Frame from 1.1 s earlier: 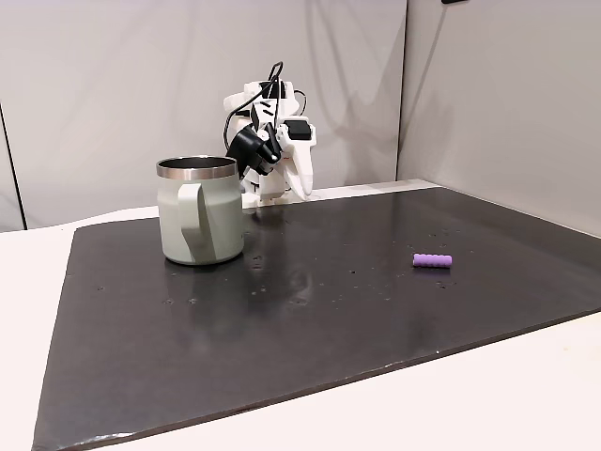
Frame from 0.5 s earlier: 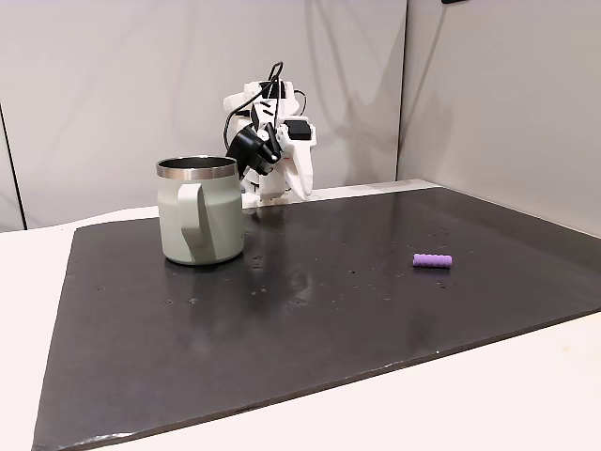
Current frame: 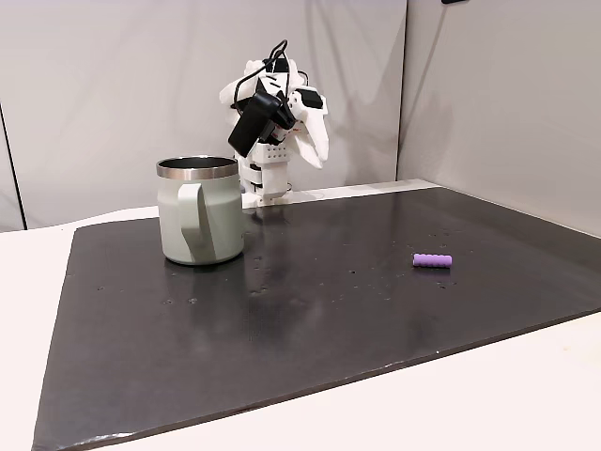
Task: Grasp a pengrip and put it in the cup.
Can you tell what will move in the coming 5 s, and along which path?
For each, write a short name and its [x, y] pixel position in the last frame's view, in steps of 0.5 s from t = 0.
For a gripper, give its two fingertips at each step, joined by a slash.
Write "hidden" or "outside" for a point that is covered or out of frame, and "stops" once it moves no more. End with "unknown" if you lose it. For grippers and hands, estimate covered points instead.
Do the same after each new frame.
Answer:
purple pen grip: [432, 260] [432, 260] [432, 260] [432, 260] [432, 260] [432, 260] [432, 260] [432, 260] [432, 260] [421, 247] [373, 188]
white robot gripper: [325, 160]/[320, 168] [358, 148]/[351, 155] [386, 169]/[377, 172] [407, 196]/[397, 197] [418, 222]/[408, 221] [424, 233]/[407, 227] [427, 239]/[411, 232] [429, 259]/[418, 249] [430, 268]/[422, 259] [420, 253]/[416, 248] [371, 192]/[368, 189]

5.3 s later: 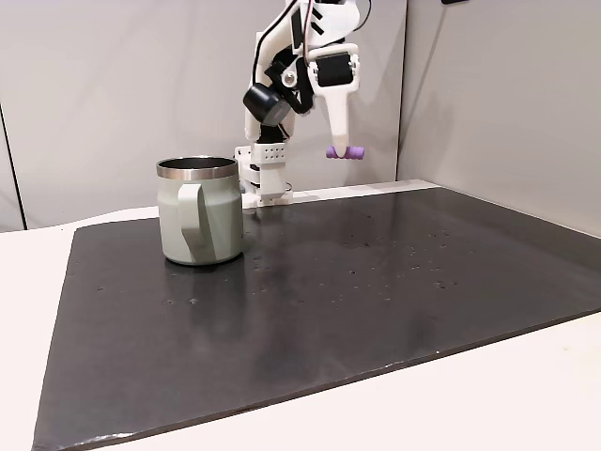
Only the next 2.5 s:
purple pen grip: [345, 152] [305, 107] [259, 107] [212, 120] hidden hidden
white robot gripper: [341, 156]/[339, 153] [303, 108]/[301, 109] [256, 109]/[256, 110] [208, 121]/[210, 122] [184, 117]/[194, 130] [170, 111]/[188, 134]

